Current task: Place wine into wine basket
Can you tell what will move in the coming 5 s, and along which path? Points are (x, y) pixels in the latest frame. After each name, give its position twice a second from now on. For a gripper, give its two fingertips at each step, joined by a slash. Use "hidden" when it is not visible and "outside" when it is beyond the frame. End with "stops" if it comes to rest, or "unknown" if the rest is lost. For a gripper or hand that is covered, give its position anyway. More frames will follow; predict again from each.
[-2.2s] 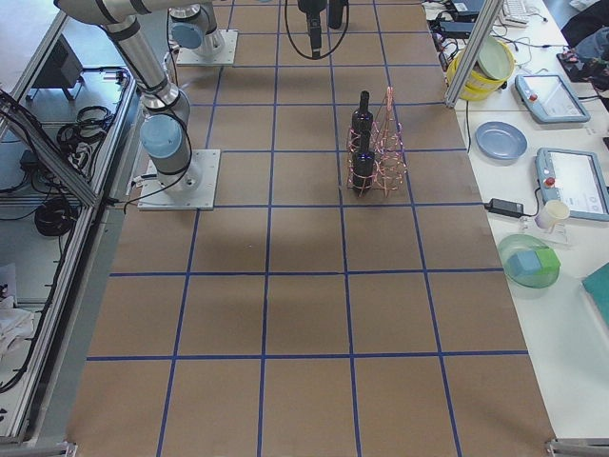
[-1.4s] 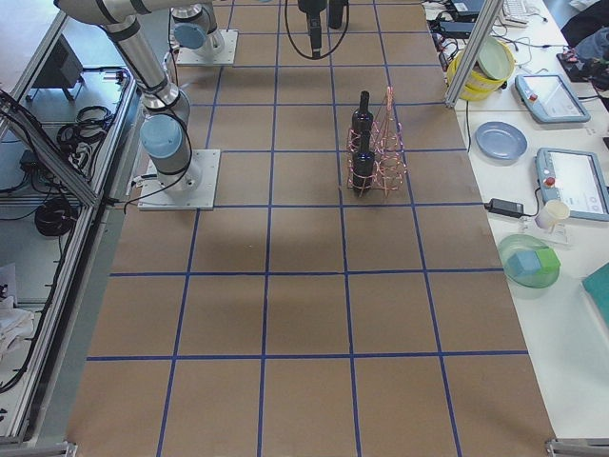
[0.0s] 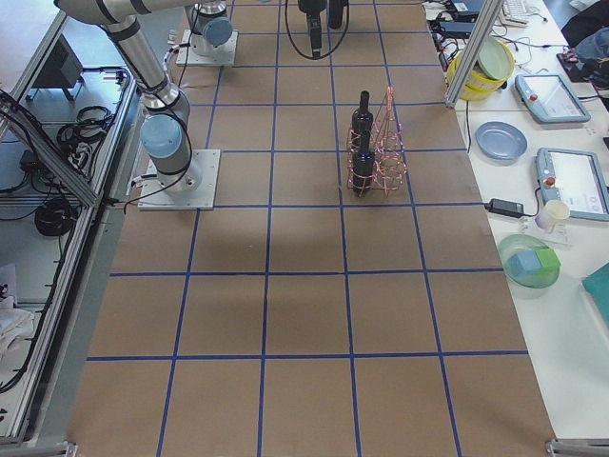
dark wine bottle: (336, 6) (336, 6) (336, 6) (336, 6) (336, 6) (336, 6) (336, 7) (335, 10) (325, 26) (297, 50) (283, 63)
robot's left gripper: outside outside outside outside outside outside outside outside (325, 3)/(325, 7) (294, 31)/(292, 36) (289, 40)/(287, 44)

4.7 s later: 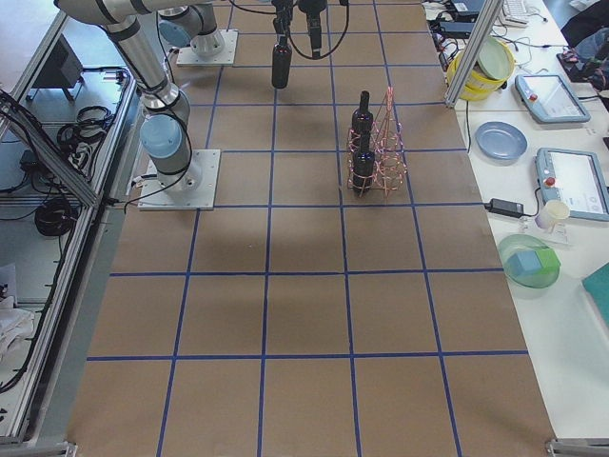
dark wine bottle: (282, 62) (285, 65) (286, 67) (286, 69) (286, 71) stops
robot's left gripper: (288, 37)/(286, 42) (291, 40)/(288, 45) (292, 43)/(290, 48) (292, 45)/(290, 50) (292, 47)/(290, 51) (292, 48)/(290, 53) (294, 49)/(292, 53) (294, 49)/(292, 54) (293, 50)/(291, 54) (294, 48)/(292, 55) (310, 15)/(309, 24)

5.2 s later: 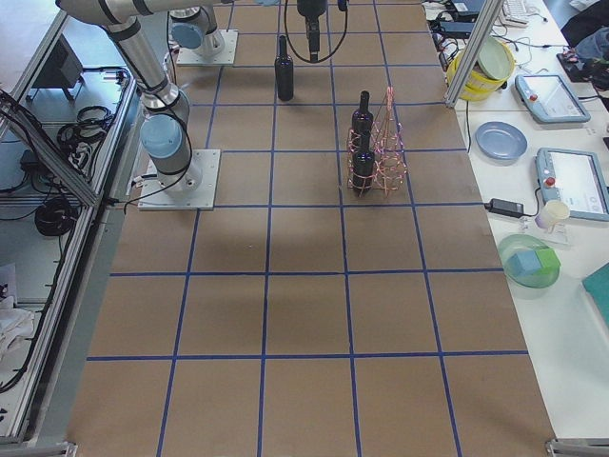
dark wine bottle: (284, 73) (284, 73) (284, 73) (284, 73) (284, 73) (284, 73) (284, 73) (294, 75) (305, 77) (319, 85) (336, 104)
robot's left gripper: outside/(313, 8) outside stops
robot's right gripper: (312, 42)/(314, 61) (313, 32)/(313, 51) (302, 27)/(299, 42) (292, 32)/(289, 46) (287, 40)/(285, 53) (285, 42)/(283, 54) (284, 48)/(283, 53) (290, 43)/(289, 48) (306, 41)/(305, 47) (319, 54)/(319, 62) (340, 71)/(341, 79)

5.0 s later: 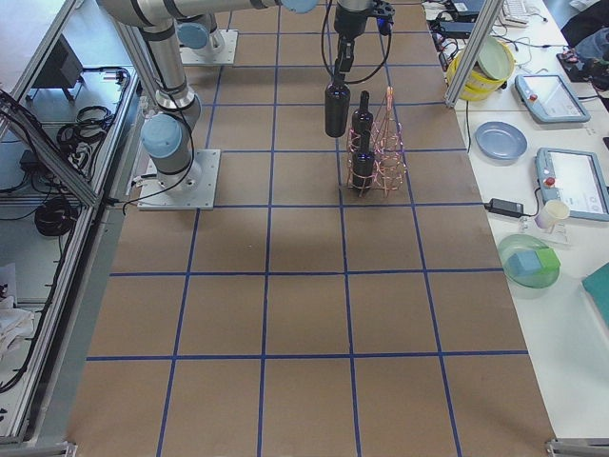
dark wine bottle: (337, 105) (363, 114) (374, 120) (372, 125) (368, 132) (367, 137) (366, 142) (364, 147) stops
robot's right gripper: (341, 72)/(342, 79) (367, 80)/(368, 87) (378, 89)/(379, 96) (375, 93)/(376, 101) (372, 99)/(373, 107) (372, 110)/(373, 118) (371, 115)/(372, 122) (373, 105)/(375, 124) (367, 83)/(371, 103) (349, 55)/(352, 75) (333, 59)/(335, 79)

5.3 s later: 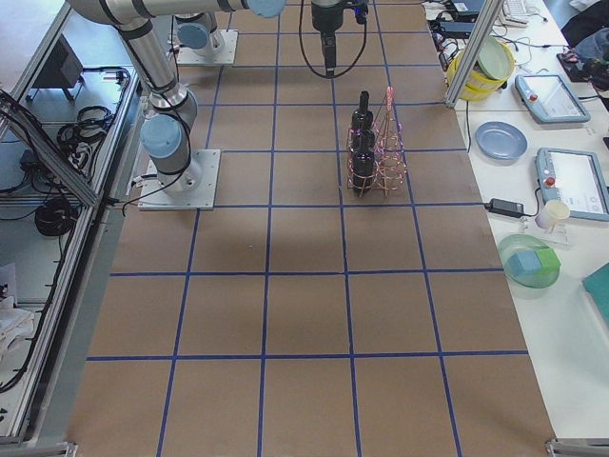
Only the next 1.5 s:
robot's right gripper: (328, 58)/(331, 77) (326, 53)/(330, 70) (336, 54)/(342, 71) (341, 53)/(345, 71)

